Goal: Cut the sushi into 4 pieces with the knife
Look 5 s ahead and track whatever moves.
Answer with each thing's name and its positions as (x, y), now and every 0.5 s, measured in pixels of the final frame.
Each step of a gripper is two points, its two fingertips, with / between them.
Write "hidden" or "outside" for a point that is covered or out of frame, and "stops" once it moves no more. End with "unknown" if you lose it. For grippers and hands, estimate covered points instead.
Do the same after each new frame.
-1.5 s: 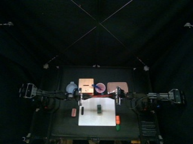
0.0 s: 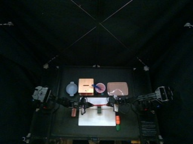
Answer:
green sushi piece: (99, 106) (99, 106) (99, 107) (99, 106) (99, 105) (99, 103) stops
green sushi piece: (99, 108) (99, 108) (99, 109) (99, 109) (99, 109) (99, 109) (99, 109) (99, 108) (99, 107) (99, 105) (99, 104)

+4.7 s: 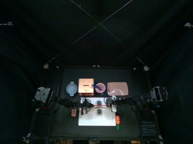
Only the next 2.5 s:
red knife: (100, 105) (100, 109) (100, 111) (100, 110) (100, 112) (100, 113)
left gripper: (94, 106)/(94, 105) (94, 110)/(94, 109) (94, 111)/(94, 110) (94, 111)/(94, 110) (94, 112)/(94, 111) (94, 113)/(94, 112)
right gripper: (106, 105)/(106, 106) (106, 109)/(106, 110) (106, 110)/(106, 112) (106, 109)/(106, 111) (106, 111)/(106, 112) (106, 112)/(106, 113)

